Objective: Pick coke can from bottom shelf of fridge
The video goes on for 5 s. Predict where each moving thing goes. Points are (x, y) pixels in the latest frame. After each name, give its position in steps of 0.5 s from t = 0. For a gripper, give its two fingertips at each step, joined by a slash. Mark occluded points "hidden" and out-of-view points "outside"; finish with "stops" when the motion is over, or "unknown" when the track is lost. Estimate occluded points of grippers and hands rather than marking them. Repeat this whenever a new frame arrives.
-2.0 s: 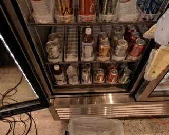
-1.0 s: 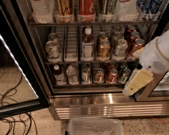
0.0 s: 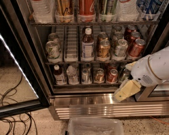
robot gripper with yellow fingers: (115, 99)/(126, 66) (104, 104)/(120, 76) (90, 117)/(111, 96) (89, 115)/(111, 95) (88, 112)/(111, 93) (91, 109)/(117, 95) (95, 104)/(121, 92) (95, 104)/(121, 92) (96, 99)/(122, 89) (98, 95)/(124, 86) (96, 92)/(122, 85)

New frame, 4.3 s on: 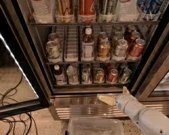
robot gripper with yellow fingers: (98, 96)/(124, 87) (97, 93)/(122, 86) (95, 91)/(121, 84) (95, 88)/(120, 83) (97, 86)/(122, 83) (100, 85)/(123, 82) (102, 82)/(120, 79) (103, 80)/(118, 78) (105, 77)/(119, 76) (107, 74)/(120, 73) (106, 74)/(119, 73)

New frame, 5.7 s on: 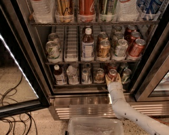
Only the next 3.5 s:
red coke can: (112, 76) (114, 74) (116, 72) (121, 71) (121, 71) (121, 72) (122, 73) (117, 76)
robot gripper with yellow fingers: (106, 74)/(118, 73) (108, 72)/(120, 71) (110, 70)/(123, 69) (115, 68)/(127, 67) (115, 69)/(127, 68) (116, 69)/(128, 68) (116, 70)/(129, 68) (112, 74)/(125, 72)

